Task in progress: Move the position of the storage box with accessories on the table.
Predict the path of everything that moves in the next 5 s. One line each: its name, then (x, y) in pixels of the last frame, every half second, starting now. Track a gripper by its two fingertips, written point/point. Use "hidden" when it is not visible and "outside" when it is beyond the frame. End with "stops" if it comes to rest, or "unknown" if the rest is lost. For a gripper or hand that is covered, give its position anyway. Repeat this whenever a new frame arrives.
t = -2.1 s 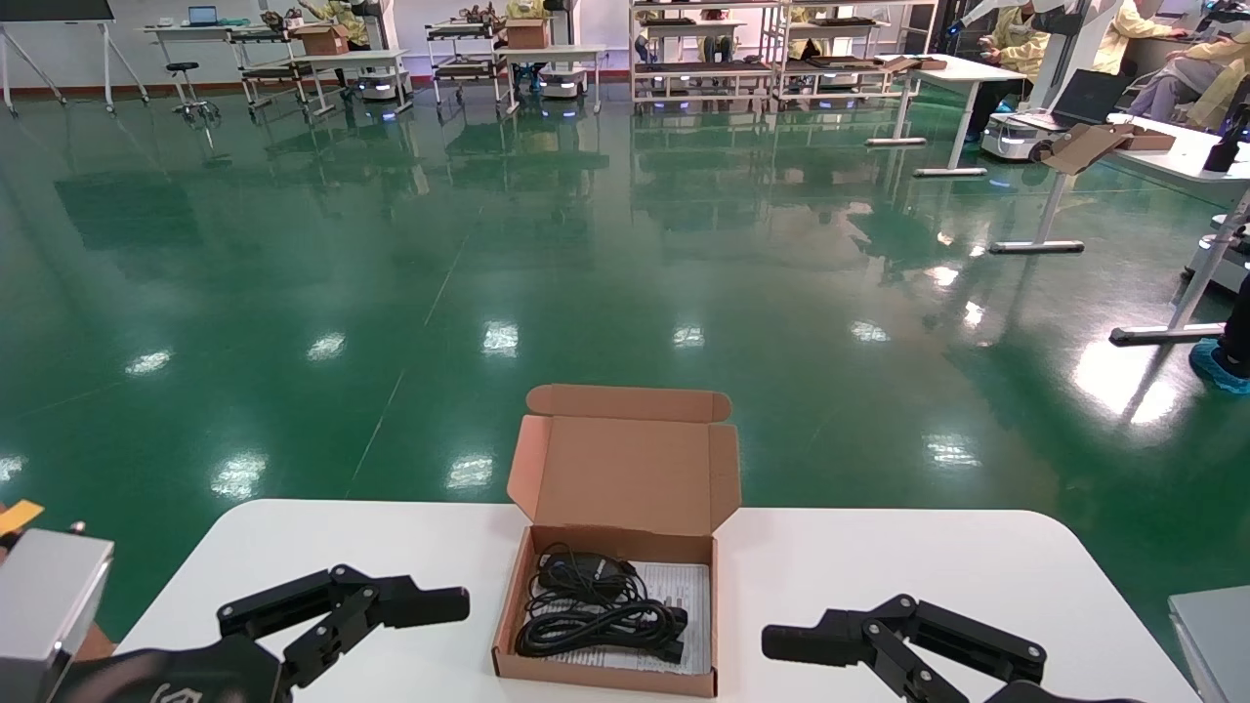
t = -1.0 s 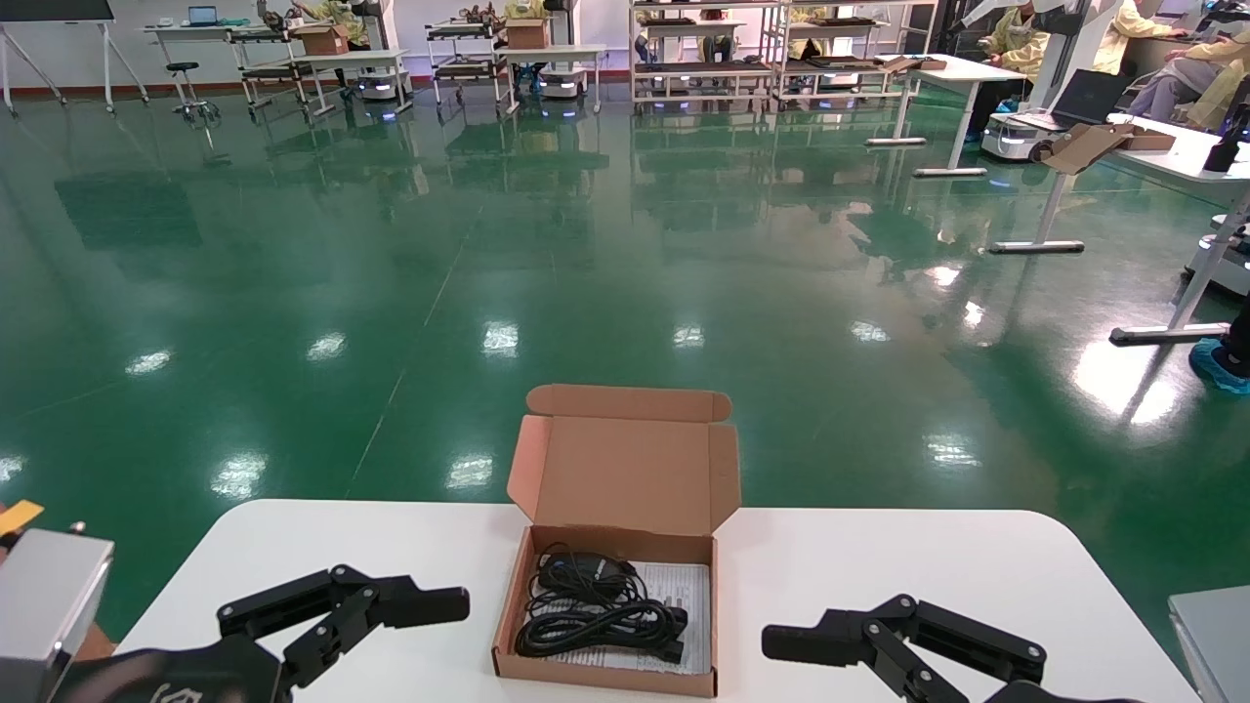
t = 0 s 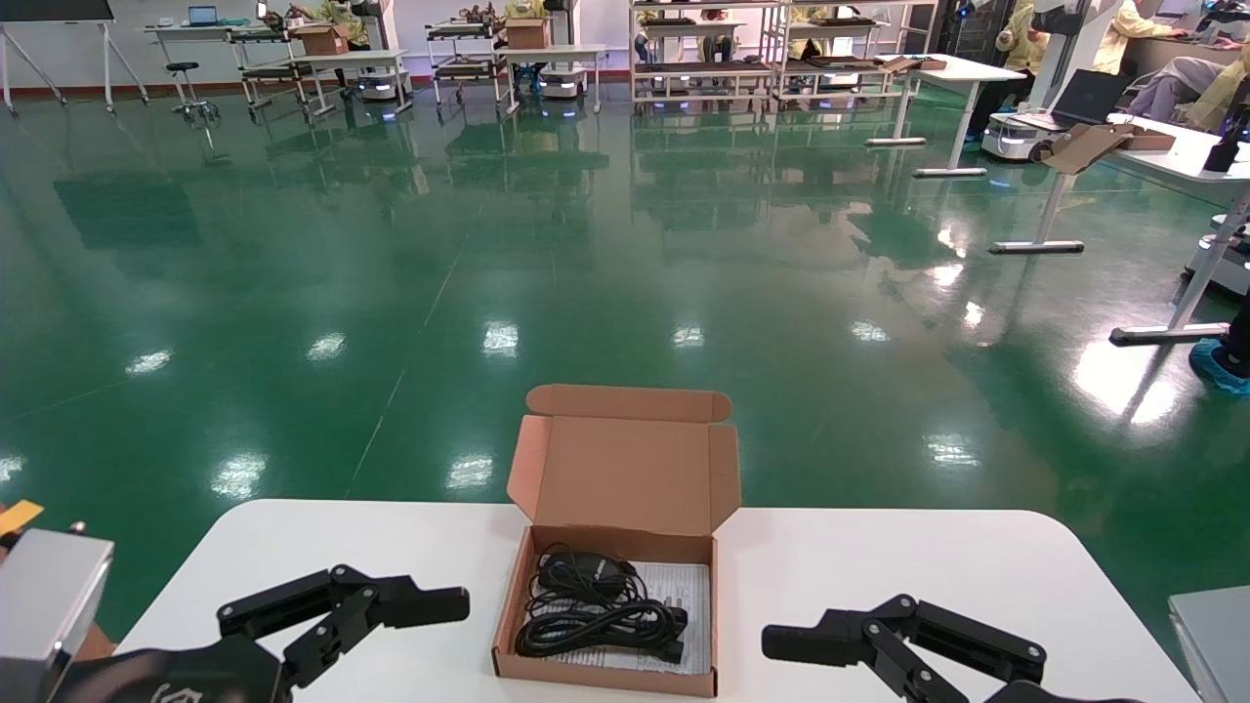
robot's right gripper: outside outside/(776, 674) (758, 647)/(785, 573) (730, 588)/(771, 536) (697, 596)/(742, 550) (715, 585)/(767, 558) (715, 597)/(775, 594) (691, 631)/(753, 623) (688, 638)/(750, 630) (695, 644)/(749, 637) (709, 644)/(738, 640)

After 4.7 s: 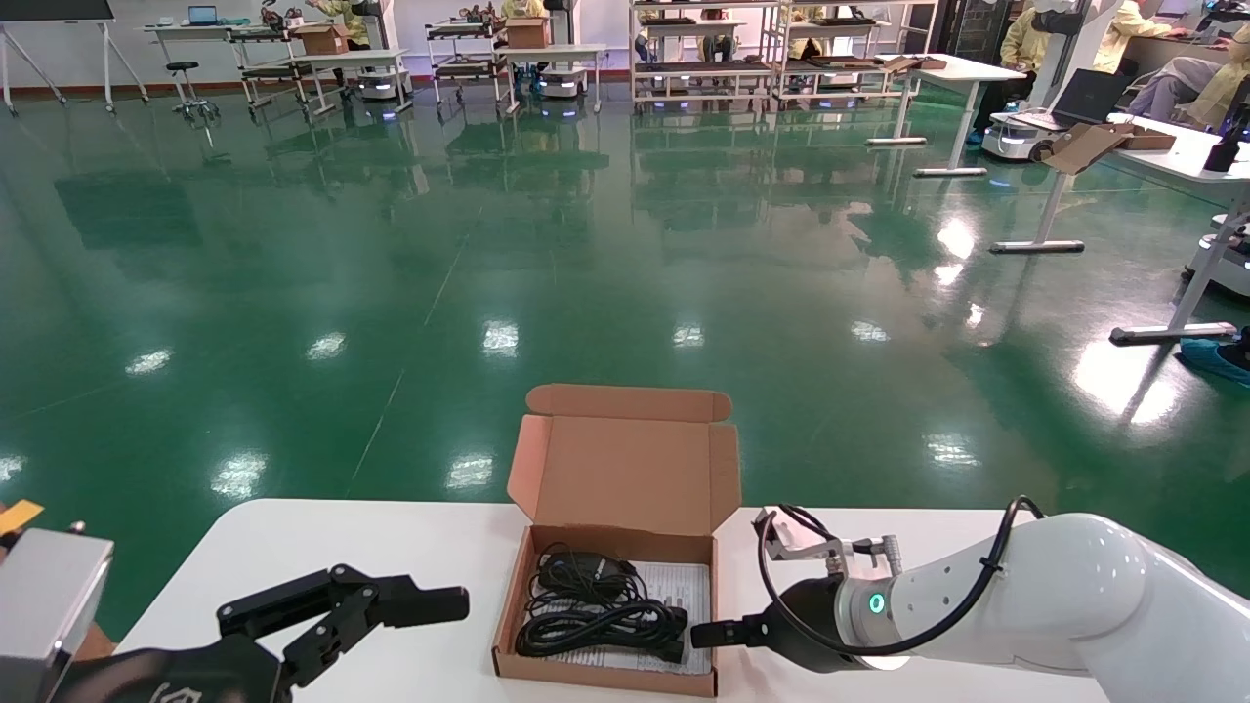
open cardboard box with cables: (617, 543) (619, 543) (625, 534) (684, 480) (846, 405) (974, 416) (1033, 488) (1037, 549) (1030, 566) (1027, 566) (1036, 553)
robot's right gripper: (700, 645)/(747, 639) (716, 644)/(735, 641) (744, 631)/(749, 630) (818, 544)/(822, 544) (981, 459)/(985, 459) (1134, 474)/(1139, 474) (1217, 567)/(1223, 568) (1224, 637)/(1230, 638) (1221, 663)/(1226, 663) (1206, 659)/(1212, 658) (1219, 648)/(1225, 648)

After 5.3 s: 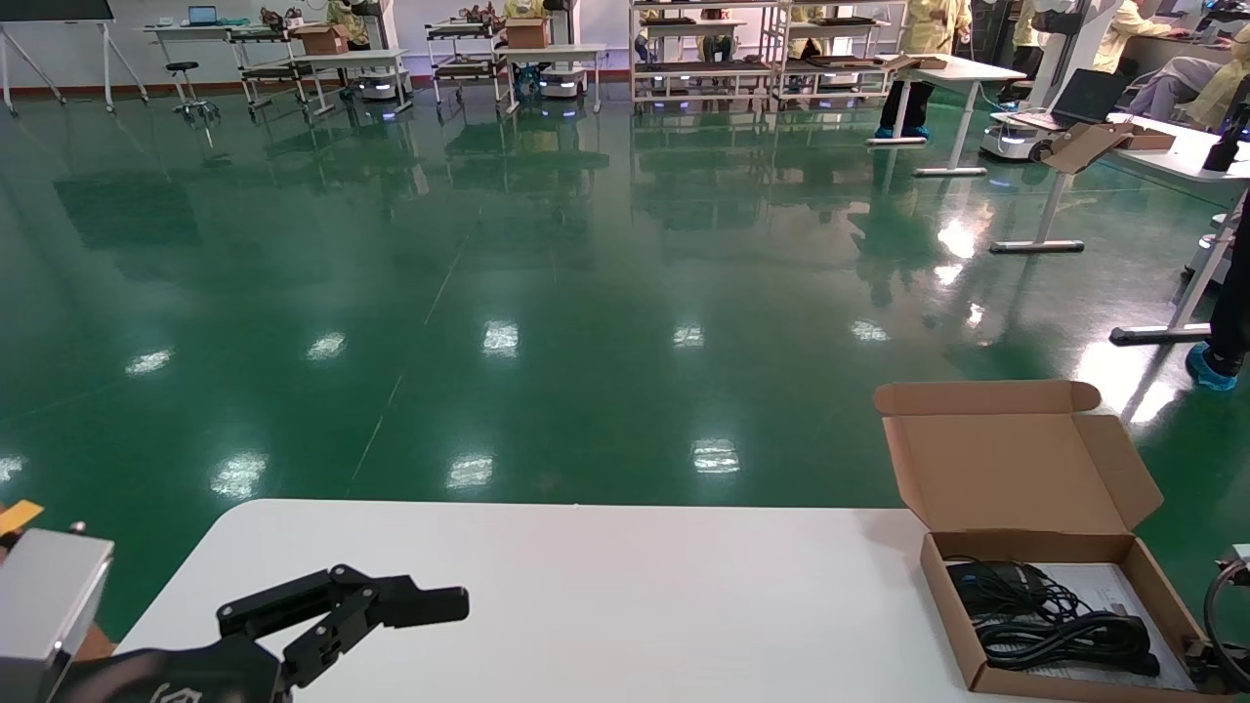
robot's right gripper: (1199, 647)/(1204, 647) (1178, 643)/(1183, 643) (1174, 638)/(1186, 637) (1154, 603)/(1191, 603) (1049, 537)/(1110, 541) (980, 494)/(1041, 498) (943, 495)/(998, 490) (879, 514)/(923, 487) (830, 575)/(862, 512) outside/(809, 599) outside

